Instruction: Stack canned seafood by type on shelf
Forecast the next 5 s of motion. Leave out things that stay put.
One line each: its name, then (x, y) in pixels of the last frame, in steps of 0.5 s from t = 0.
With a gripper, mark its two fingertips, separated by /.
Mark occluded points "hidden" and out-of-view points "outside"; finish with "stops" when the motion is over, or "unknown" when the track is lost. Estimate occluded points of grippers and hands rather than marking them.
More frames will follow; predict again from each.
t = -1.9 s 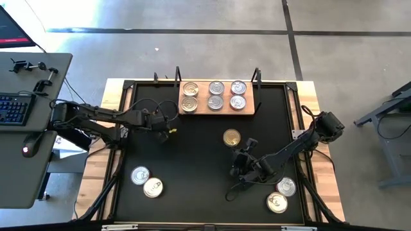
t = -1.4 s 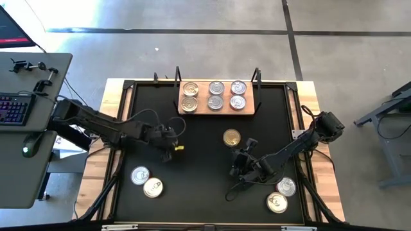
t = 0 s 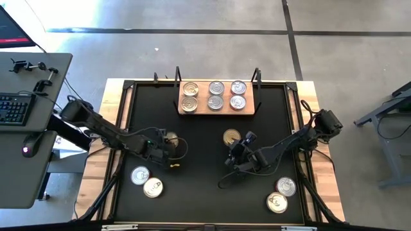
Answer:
gold-lidded can: (170, 140) (185, 145) (193, 147) (195, 146) (204, 135) (212, 110) (216, 81) (216, 83) (216, 84) stops
left gripper: (173, 133)/(168, 148) (187, 137)/(183, 153) (194, 138)/(191, 155) (193, 136)/(192, 157) (184, 136)/(182, 159) (179, 138)/(175, 160) (179, 138)/(175, 160) (178, 139)/(174, 161) (177, 140)/(173, 162) (177, 141)/(172, 162) (175, 143)/(172, 165)
right gripper: (234, 142)/(225, 162) (224, 141)/(217, 161) (208, 139)/(207, 157) (199, 142)/(200, 154) (207, 131)/(207, 141) (215, 106)/(213, 117) (219, 78)/(215, 90) (219, 80)/(214, 95) (219, 83)/(214, 99) (219, 85)/(213, 103) (221, 138)/(218, 157)

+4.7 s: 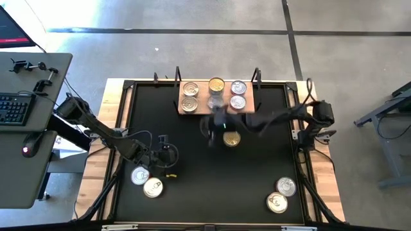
can with blue and pink label: (277, 203) (277, 203) (277, 203) hidden hidden hidden (201, 157) (198, 157) (201, 156) (203, 152) (205, 150)
left gripper: (175, 142)/(171, 164) (176, 143)/(173, 165) (177, 142)/(174, 164) (177, 142)/(174, 164) (183, 142)/(180, 164) (188, 142)/(186, 165) (191, 143)/(187, 166) (196, 147)/(187, 167) (201, 148)/(194, 164) (203, 144)/(199, 160) (204, 142)/(202, 158)
right gripper: (216, 110)/(213, 128) (225, 157)/(222, 176) (255, 182)/(255, 201) (268, 192)/(276, 208) (246, 176)/(249, 192) (224, 160)/(223, 175) (207, 151)/(204, 164) (205, 151)/(203, 164) (207, 148)/(206, 164) (211, 144)/(208, 163) (210, 144)/(208, 158)

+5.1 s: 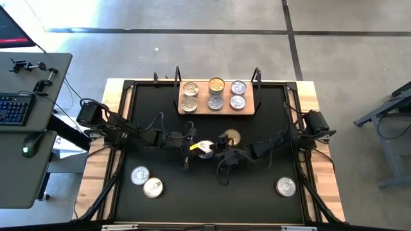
can with blue and pink label: (205, 150) (204, 149) (201, 149) (201, 148) (202, 150) (199, 150) (196, 149) (196, 151) stops
left gripper: (204, 142)/(202, 158) (204, 140)/(199, 160) (204, 139)/(198, 161) (203, 141)/(198, 157) (202, 142)/(199, 158) (199, 142)/(196, 157) (196, 142)/(193, 156) stops
right gripper: (209, 144)/(208, 157) (207, 145)/(205, 155) (202, 144)/(202, 154) (202, 144)/(202, 153) (207, 142)/(205, 158) (206, 144)/(203, 159) (205, 145)/(201, 160) stops

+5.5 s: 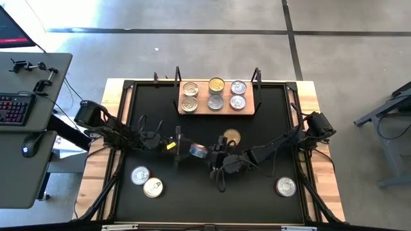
can with blue and pink label: (198, 151) (202, 149) (202, 150) (202, 152) (202, 148) (200, 148) (200, 149) (202, 149) (202, 149) (201, 150) (200, 135)
left gripper: (196, 142)/(194, 157) (201, 140)/(197, 159) (203, 141)/(199, 159) (204, 144)/(199, 160) (202, 141)/(199, 155) (198, 141)/(196, 153) (198, 142)/(195, 156) (201, 140)/(197, 158) (204, 140)/(198, 159) (204, 142)/(197, 158) (200, 128)/(199, 143)
right gripper: (204, 146)/(200, 158) (206, 144)/(202, 155) (206, 145)/(202, 157) (207, 145)/(204, 160) (216, 145)/(211, 162) (211, 144)/(206, 159) (207, 146)/(203, 157) (206, 145)/(203, 155) (206, 145)/(203, 155) (207, 144)/(204, 158) (213, 143)/(209, 158)

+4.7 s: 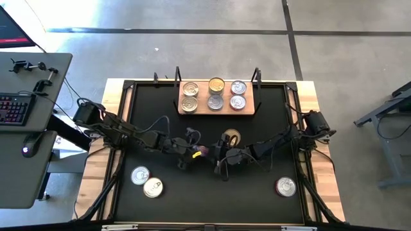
can with blue and pink label: (200, 151) (200, 124) (195, 88) (191, 85) stops
left gripper: (204, 144)/(197, 158) (197, 117)/(201, 133) (191, 81)/(198, 96) (187, 79)/(195, 93) (187, 79)/(194, 94) (189, 91)/(193, 107) (191, 104)/(193, 124) (194, 118)/(192, 140) (186, 127)/(185, 148) (178, 134)/(179, 154) (179, 141)/(180, 159)
right gripper: (208, 144)/(205, 159) (216, 143)/(211, 157) (215, 144)/(211, 156) (215, 144)/(211, 156) (215, 144)/(211, 156) (220, 145)/(217, 158) (227, 146)/(223, 160) (233, 148)/(230, 162) (231, 147)/(227, 161) stops

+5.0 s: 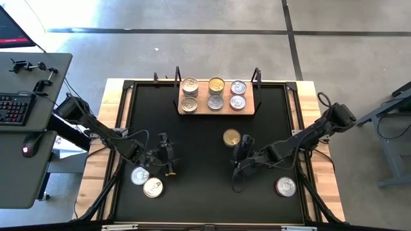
gold-lidded can: (232, 137) (232, 137) (226, 140) (212, 147) (204, 152) (203, 152) (201, 151) (202, 151) (203, 150) stops
left gripper: (179, 141)/(180, 159) (182, 140)/(184, 156) (185, 142)/(184, 160) (193, 144)/(188, 164) (202, 145)/(196, 164) (204, 144)/(199, 161) (202, 143)/(197, 160) (203, 143)/(198, 159) (205, 142)/(200, 158) stops
right gripper: (232, 146)/(226, 162) (231, 131)/(228, 152) (225, 132)/(225, 149) (213, 139)/(213, 155) (205, 144)/(206, 161) (216, 142)/(217, 163) (223, 141)/(224, 163) (214, 142)/(216, 163) (212, 143)/(212, 162) (211, 145)/(209, 160) (211, 147)/(207, 158)

